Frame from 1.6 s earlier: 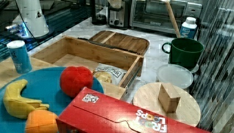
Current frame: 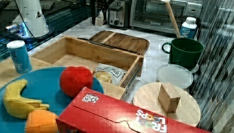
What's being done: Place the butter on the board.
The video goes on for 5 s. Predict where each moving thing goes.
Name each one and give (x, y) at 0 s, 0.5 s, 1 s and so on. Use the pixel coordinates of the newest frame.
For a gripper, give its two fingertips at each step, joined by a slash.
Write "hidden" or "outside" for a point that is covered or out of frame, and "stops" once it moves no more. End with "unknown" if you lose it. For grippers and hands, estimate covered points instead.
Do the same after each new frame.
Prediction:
pale butter block: (101, 19) (104, 23) (107, 28) (106, 34) (105, 35) stops
black robot gripper: (97, 16)/(105, 18) (100, 20)/(108, 22) (104, 25)/(111, 27) (103, 30)/(110, 33) (102, 31)/(111, 34) (101, 29)/(114, 32) (101, 28)/(117, 31) stops

